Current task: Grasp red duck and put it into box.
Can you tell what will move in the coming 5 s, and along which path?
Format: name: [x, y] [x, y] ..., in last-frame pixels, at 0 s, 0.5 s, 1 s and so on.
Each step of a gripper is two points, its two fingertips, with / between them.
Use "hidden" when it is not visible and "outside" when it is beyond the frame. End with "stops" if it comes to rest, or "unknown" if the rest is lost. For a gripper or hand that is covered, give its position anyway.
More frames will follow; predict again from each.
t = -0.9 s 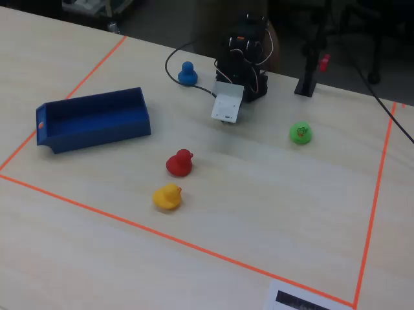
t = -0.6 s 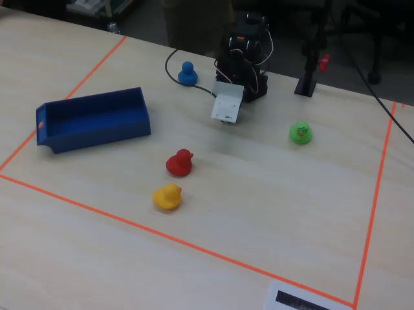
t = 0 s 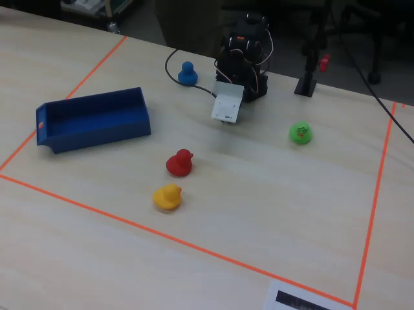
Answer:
black robot gripper: [223, 122]/[228, 123] [223, 122]/[228, 123] [223, 122]/[228, 123] [223, 122]/[228, 123] [223, 122]/[228, 123] [223, 122]/[228, 123] [220, 122]/[225, 123] [212, 117]/[218, 118] [194, 121]/[210, 127] [176, 139]/[199, 146] [168, 153]/[188, 158]

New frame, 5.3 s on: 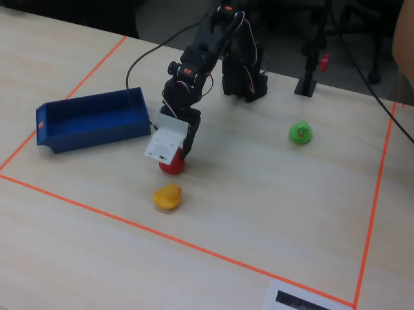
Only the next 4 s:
red rubber duck: [172, 161] [144, 137] [115, 113] [101, 102] [109, 109] [116, 117] stops
black robot gripper: [166, 156]/[181, 160] [140, 133]/[152, 137] [114, 110]/[122, 113] [116, 95]/[122, 99] [159, 95]/[166, 97] [202, 94]/[210, 96] [209, 104]/[216, 105] [216, 113]/[223, 114] [223, 122]/[229, 123]

